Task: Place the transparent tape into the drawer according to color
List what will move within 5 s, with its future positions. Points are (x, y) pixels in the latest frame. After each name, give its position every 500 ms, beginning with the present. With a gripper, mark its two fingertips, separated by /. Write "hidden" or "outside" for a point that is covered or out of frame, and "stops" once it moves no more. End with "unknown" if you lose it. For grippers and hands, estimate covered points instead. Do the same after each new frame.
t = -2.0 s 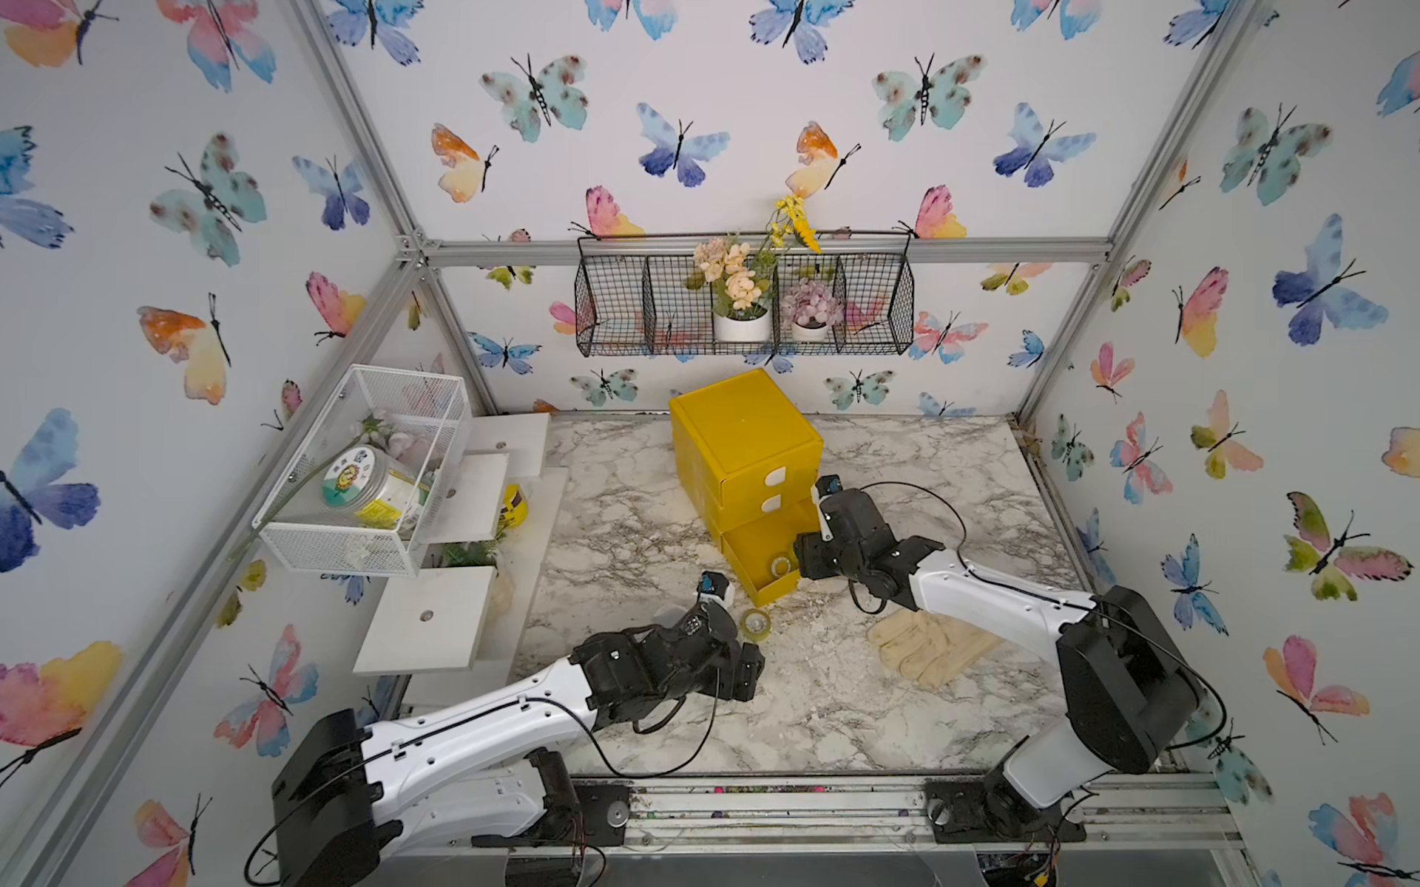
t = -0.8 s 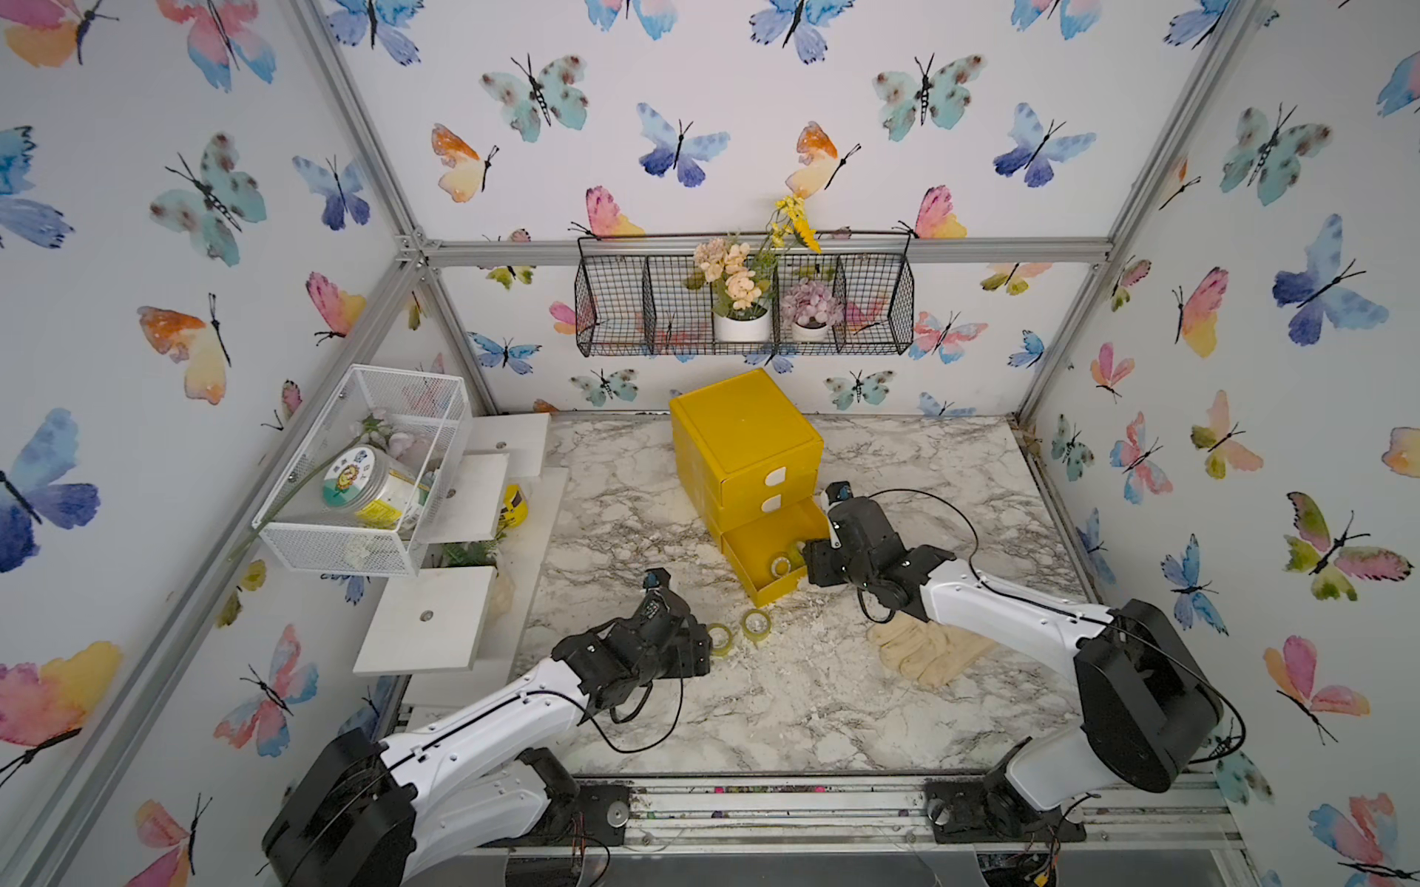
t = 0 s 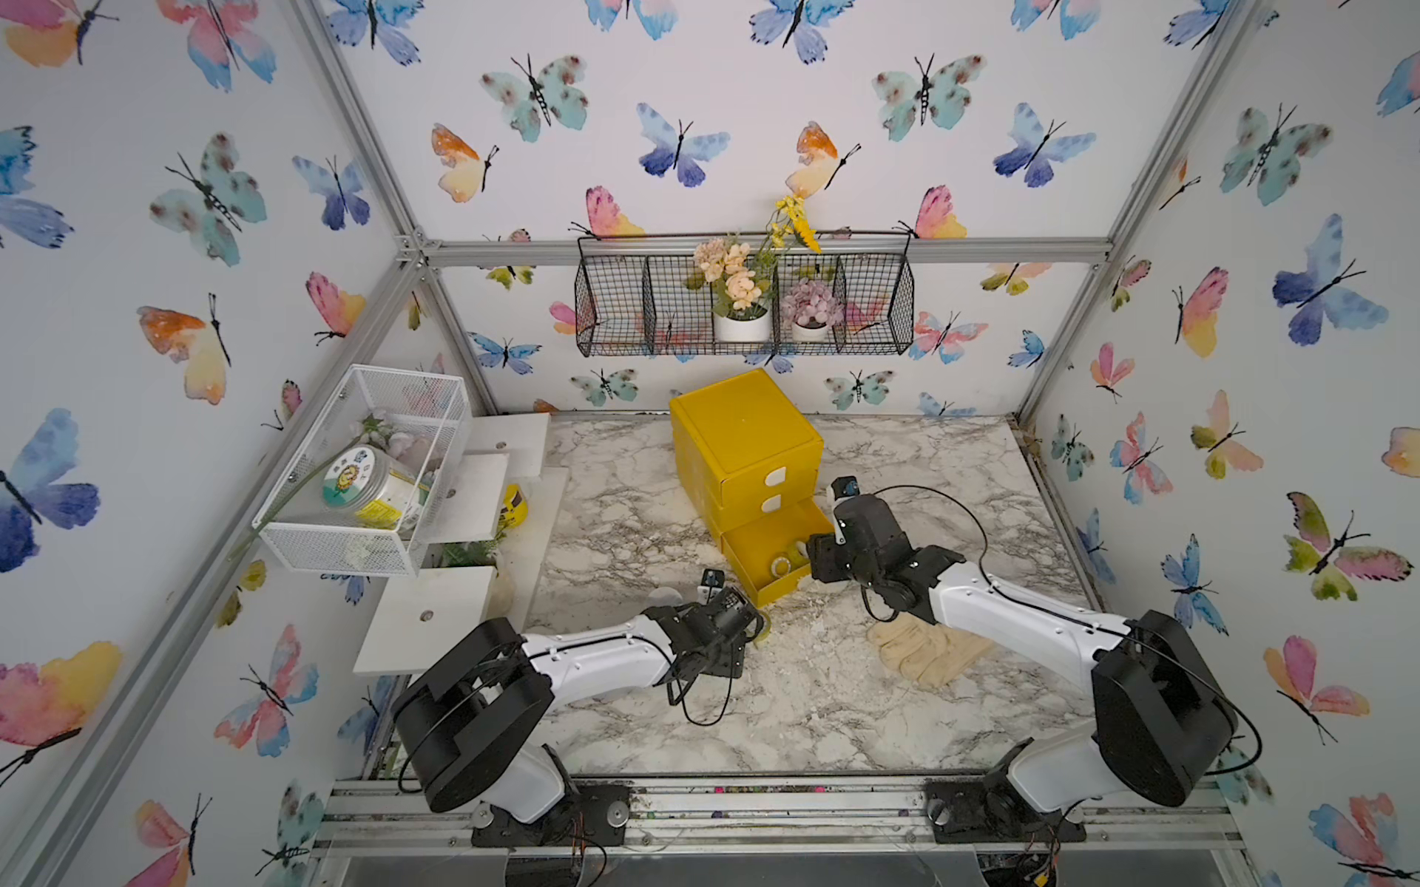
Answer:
robot's left gripper: (692, 645)/(734, 652) (703, 638)/(737, 645) (700, 636)/(728, 642) (725, 561)/(755, 563) (760, 550)/(787, 554) (743, 553)/(789, 558) (726, 546)/(783, 547) (679, 583)/(738, 584) (659, 602)/(717, 600) stops
robot's right gripper: (808, 541)/(841, 536) (808, 539)/(842, 534) (811, 542)/(845, 537) (822, 561)/(856, 557) (838, 580)/(872, 576) (827, 582)/(859, 576) (808, 606)/(836, 595) (762, 646)/(790, 629) (737, 632)/(767, 615) (732, 630)/(758, 615) (731, 639)/(752, 623)

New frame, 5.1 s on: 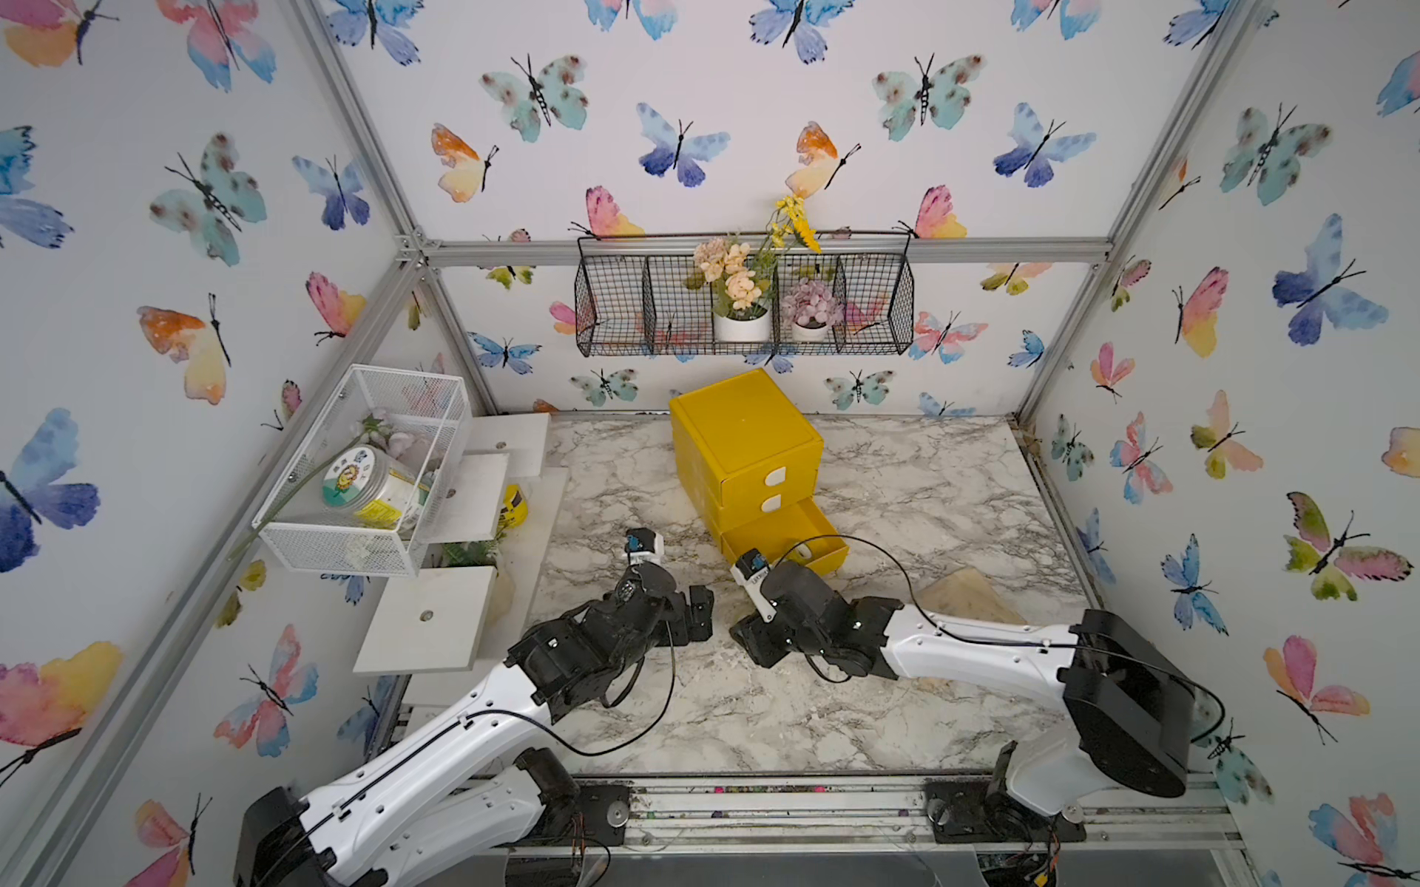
yellowish transparent tape roll: hidden (754, 574) (754, 574) (754, 574) (754, 574) (754, 574) (752, 570) (736, 541) hidden hidden hidden
yellowish transparent tape roll: hidden (781, 565) (781, 565) (781, 565) (781, 565) (781, 565) (777, 561) (758, 534) hidden hidden hidden
yellowish transparent tape roll: (801, 552) (801, 552) hidden hidden (801, 552) (801, 552) (799, 548) (780, 523) hidden hidden hidden
yellow plastic drawer: (781, 548) (781, 548) (781, 548) (781, 548) (781, 548) (781, 548) (774, 541) (758, 516) (748, 502) stops
robot's left gripper: (652, 601)/(711, 597) (649, 599)/(709, 595) (645, 601)/(706, 597) (632, 585)/(691, 576) (663, 494)/(718, 485) (691, 474)/(736, 469) (692, 474)/(736, 469) (694, 474)/(738, 469) (696, 475)/(739, 471) (689, 479)/(742, 473) (628, 542)/(685, 527)
robot's right gripper: (733, 629)/(754, 614) (795, 521)/(820, 516) (794, 528)/(821, 524) (797, 516)/(830, 513) (821, 580)/(842, 579) (816, 599)/(833, 599) (790, 566)/(806, 566) (768, 541)/(783, 540) (757, 530)/(772, 530) (759, 533)/(782, 531) (798, 548)/(824, 545)

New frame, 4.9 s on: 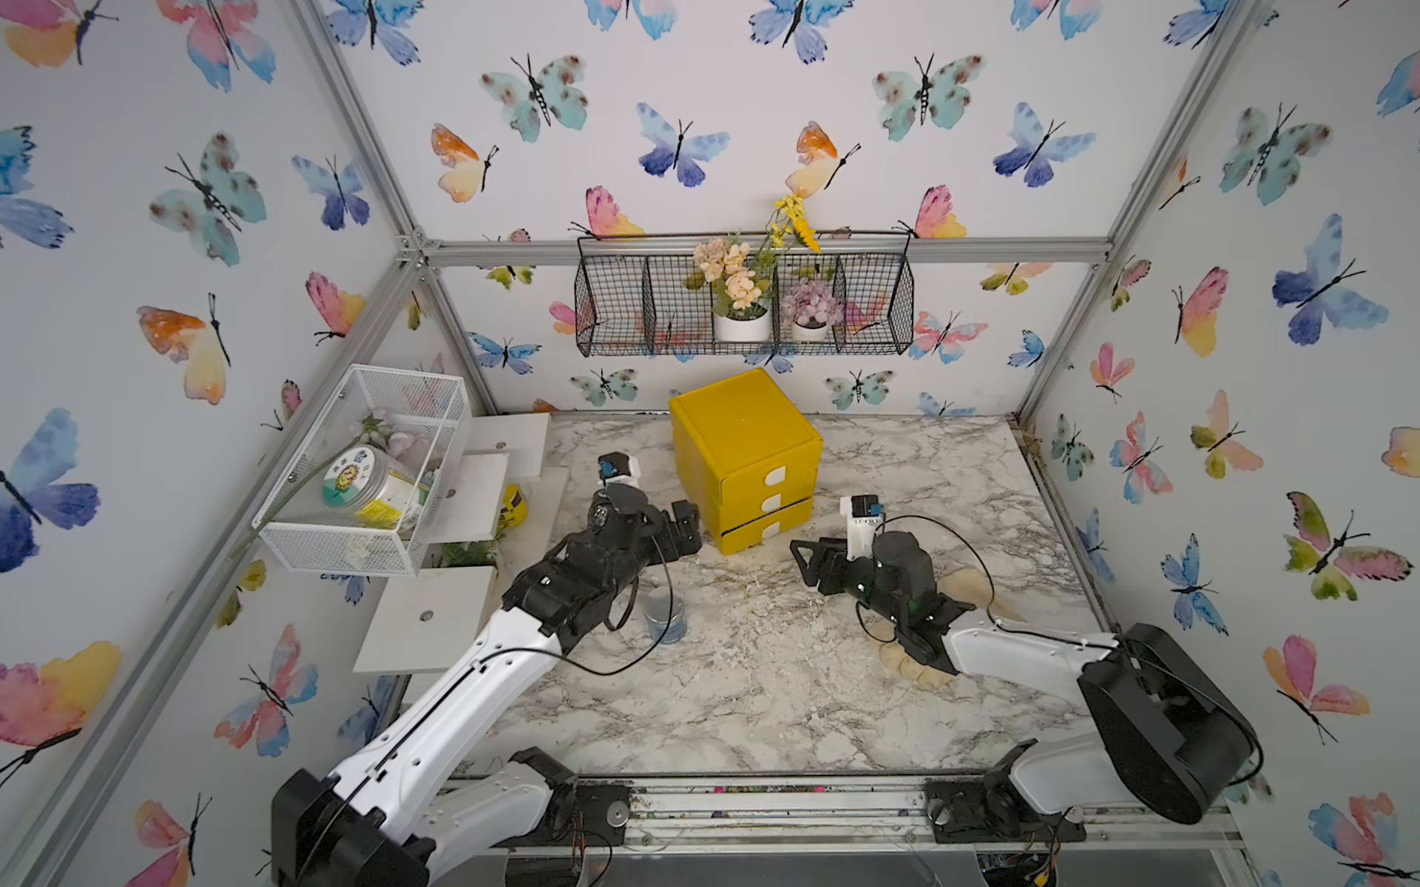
robot's left gripper: (637, 524)/(694, 511) (598, 592)/(655, 572) (561, 519)/(625, 508) (504, 543)/(564, 523) (527, 542)/(582, 529) (540, 557)/(597, 549) stops
robot's right gripper: (793, 544)/(818, 540) (814, 561)/(844, 556) (830, 543)/(879, 539) (843, 533)/(896, 533) (849, 527)/(903, 528) (853, 519)/(907, 523) (873, 510)/(933, 517) (919, 526)/(980, 528) (929, 533)/(987, 536) stops

